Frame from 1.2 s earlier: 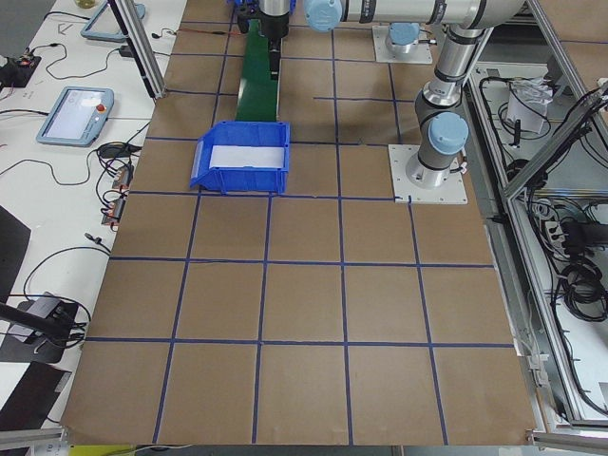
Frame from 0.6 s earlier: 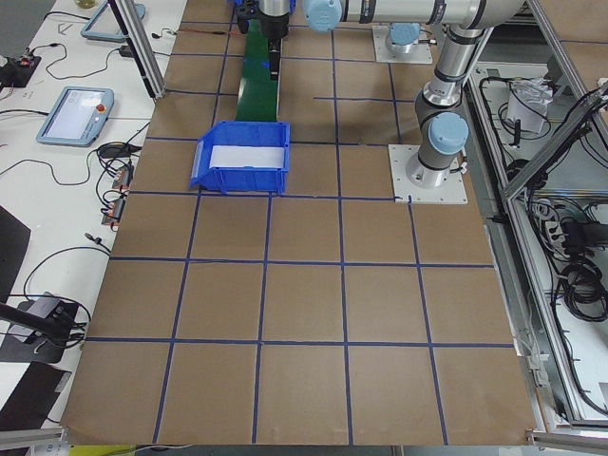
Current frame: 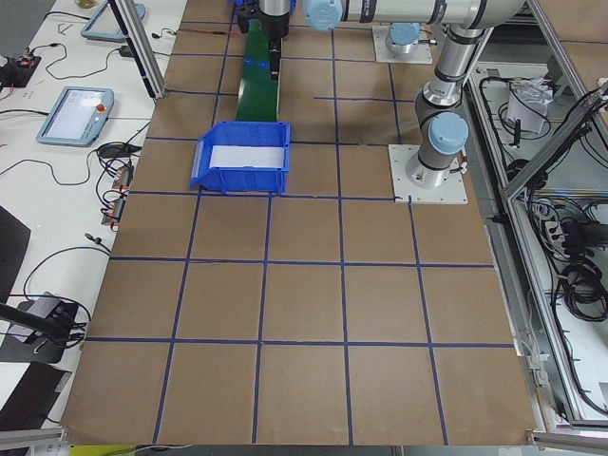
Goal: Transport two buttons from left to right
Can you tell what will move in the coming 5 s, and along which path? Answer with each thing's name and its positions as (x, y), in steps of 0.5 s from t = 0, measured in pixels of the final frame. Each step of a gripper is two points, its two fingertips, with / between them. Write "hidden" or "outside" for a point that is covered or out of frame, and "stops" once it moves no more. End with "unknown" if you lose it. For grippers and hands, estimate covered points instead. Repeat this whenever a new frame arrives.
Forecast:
robot's right gripper: (268, 12)/(248, 12) (268, 14)/(249, 13) (269, 14)/(250, 14) (271, 16)/(252, 16) (271, 17)/(252, 17) (267, 17)/(254, 17) (259, 3)/(250, 2) outside outside outside outside

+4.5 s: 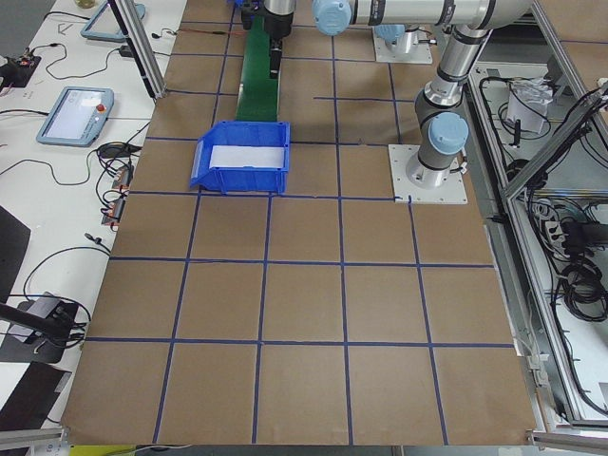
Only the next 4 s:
robot's left gripper: (273, 79)/(273, 60) (272, 79)/(272, 60) (274, 81)/(274, 62) (281, 86)/(280, 67) (285, 86)/(285, 68) (278, 87)/(278, 68) stops

